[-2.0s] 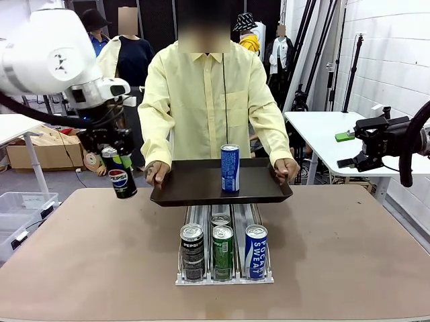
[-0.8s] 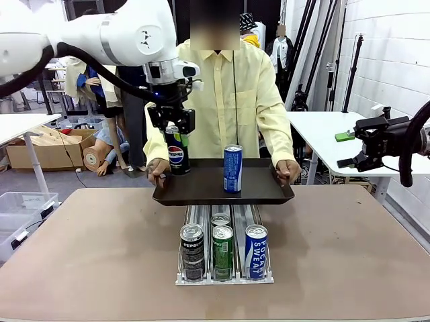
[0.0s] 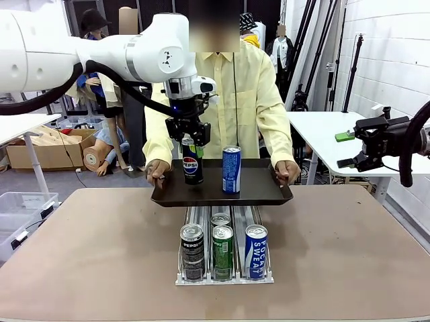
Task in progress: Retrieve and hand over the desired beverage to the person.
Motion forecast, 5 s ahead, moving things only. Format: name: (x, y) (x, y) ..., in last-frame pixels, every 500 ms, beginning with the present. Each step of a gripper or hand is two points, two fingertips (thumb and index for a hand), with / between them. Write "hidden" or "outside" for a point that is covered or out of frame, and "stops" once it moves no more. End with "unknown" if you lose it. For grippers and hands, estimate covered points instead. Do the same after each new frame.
black Pepsi can: (192, 160) (193, 167) (193, 168) (193, 168) (192, 170) (193, 171) (193, 172) (194, 171) (195, 170) (196, 168) (196, 166)
robot's left gripper: (200, 157)/(185, 152) (201, 162)/(186, 157) (200, 162)/(185, 158) (200, 163)/(185, 159) (201, 160)/(184, 156) (203, 157)/(180, 151) (199, 143)/(176, 138) stops

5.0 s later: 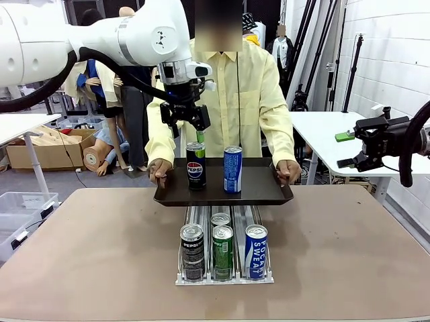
black Pepsi can: (196, 166) (199, 152) (207, 133) (226, 112) (256, 105) (286, 104) (310, 107) (332, 118) (346, 125) stops
blue Pocari Sweat can: (232, 170) (234, 155) (240, 136) (254, 113) (275, 105) (294, 102) (311, 104) (330, 114) (343, 120) stops
dark brown serving tray: (224, 182) (226, 168) (232, 148) (245, 126) (268, 117) (290, 113) (310, 116) (329, 125) (339, 130) stops
hand on the left: (159, 176)/(157, 185) (163, 161)/(160, 171) (174, 143)/(170, 153) (199, 122)/(196, 132) (240, 118)/(235, 126) (281, 117)/(276, 124) (316, 120)/(311, 125) (341, 130)/(337, 134) (352, 136)/(348, 141) (346, 141)/(342, 146) (308, 156)/(303, 161)
hand on the right: (286, 174)/(290, 184) (286, 160)/(290, 170) (286, 141)/(290, 149) (287, 117)/(291, 123) (287, 106)/(289, 111) (285, 99)/(288, 105) (304, 103)/(302, 109) (318, 112)/(315, 117) (327, 118)/(323, 123) (327, 120)/(323, 124) outside
robot's left gripper: (200, 142)/(177, 137) (178, 104)/(154, 112) (116, 103)/(97, 123) (73, 125)/(66, 152) (75, 140)/(73, 167) stops

